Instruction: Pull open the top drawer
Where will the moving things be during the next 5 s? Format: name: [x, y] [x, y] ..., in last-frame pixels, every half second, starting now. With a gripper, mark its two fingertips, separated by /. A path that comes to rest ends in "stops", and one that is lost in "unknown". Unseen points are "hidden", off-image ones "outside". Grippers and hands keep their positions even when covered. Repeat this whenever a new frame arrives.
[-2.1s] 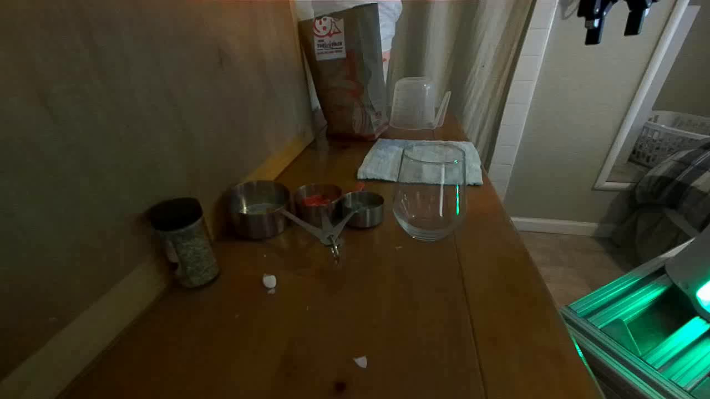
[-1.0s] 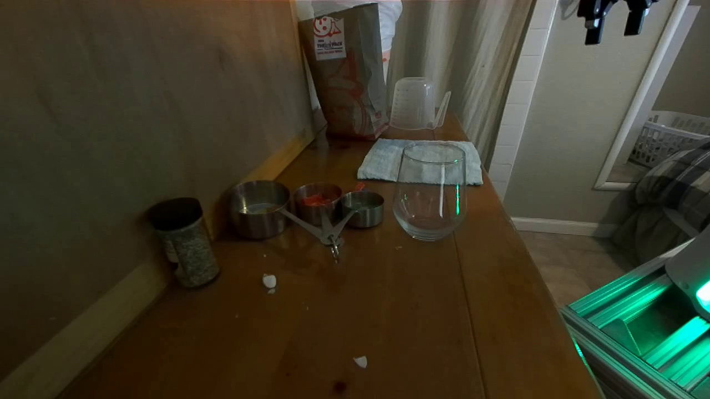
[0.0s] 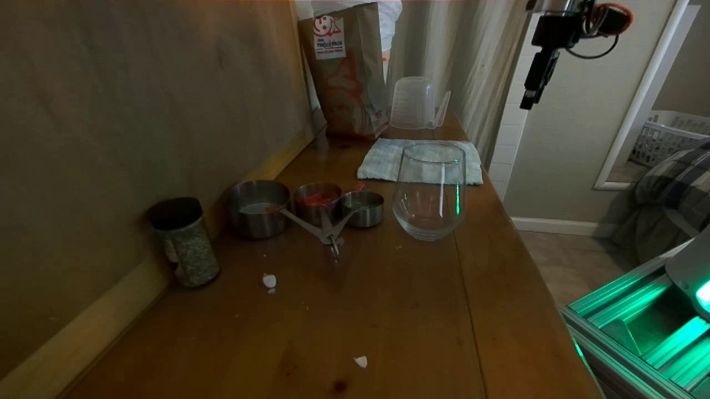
gripper: [532, 103]/[525, 109] [521, 135]/[524, 137] [522, 138]/[524, 139] [521, 154]/[529, 156] [503, 172]/[511, 176] [491, 190]/[499, 194] [489, 192]/[497, 197] [473, 191]/[483, 199] [463, 192]/[471, 202] [453, 201]/[459, 211] [445, 203]/[450, 212]

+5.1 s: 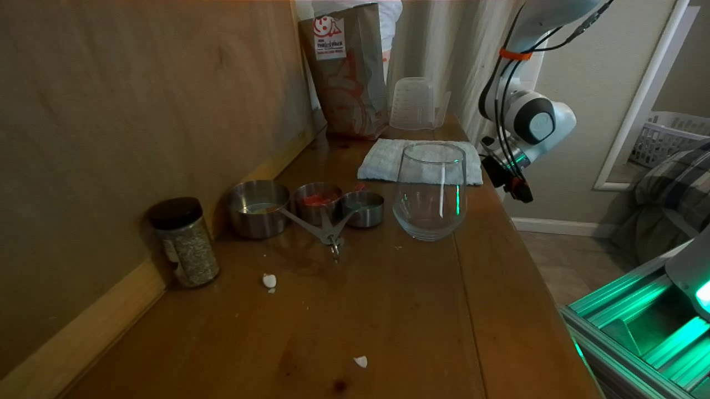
gripper: [445, 204]/[449, 212] [445, 207]/[448, 212] [451, 208]/[453, 213] [471, 209]/[474, 214] [490, 210]/[494, 215] [495, 210]/[499, 216] [500, 210]/[504, 216] [513, 198]/[519, 208] [511, 181]/[516, 192] [507, 163]/[511, 175] [501, 146]/[502, 154]

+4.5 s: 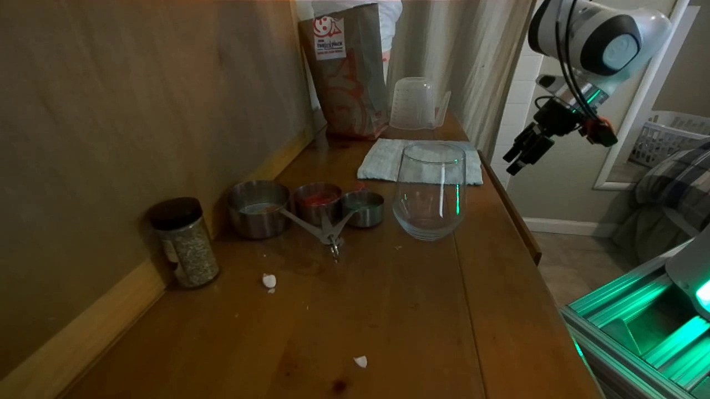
light blue towel: [420, 162] [420, 162] [420, 162] [420, 162] [423, 161] [427, 160] [432, 158] [440, 156] [451, 155] [462, 153] [475, 159]
gripper: [506, 162]/[510, 174] [501, 145]/[501, 153] [491, 141]/[485, 143] [489, 141]/[478, 139] [486, 141]/[474, 138] [482, 149]/[470, 146] [475, 150]/[467, 149] [476, 151]/[475, 151] [483, 150]/[482, 149] [496, 147]/[495, 147] [505, 149]/[503, 148]

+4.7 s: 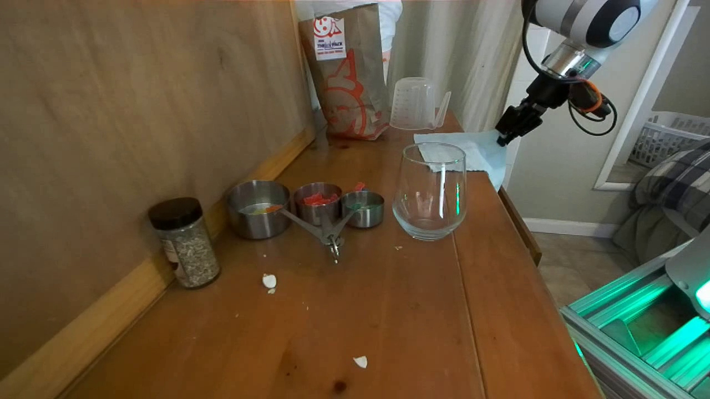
light blue towel: [466, 153] [480, 162] [495, 170] [497, 169] [497, 163] [502, 159] [507, 156] [511, 161] [515, 170] [514, 177] [513, 181]
gripper: [499, 147]/[498, 147] [506, 149]/[505, 149] [511, 151]/[509, 151] [500, 148]/[499, 147] [500, 126]/[498, 126] [503, 117]/[502, 116] [523, 116]/[522, 115] [528, 129]/[527, 128] [537, 147]/[536, 146] [540, 157]/[538, 157] [543, 169]/[539, 169]

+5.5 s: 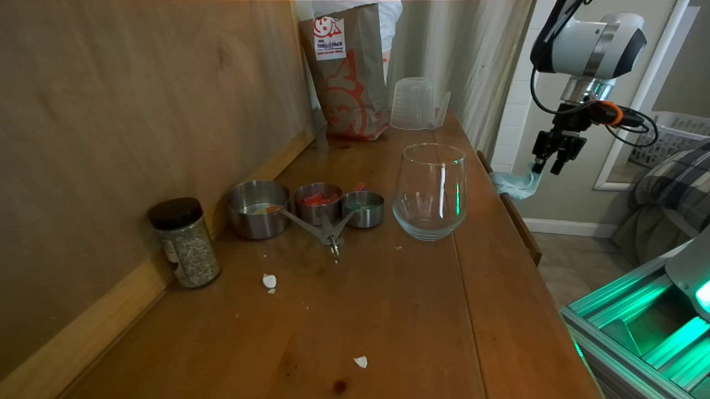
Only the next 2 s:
gripper: [553, 173]/[537, 172] [572, 167]/[551, 171] [550, 175]/[533, 168] [544, 169]/[533, 160] [538, 146]/[537, 137]

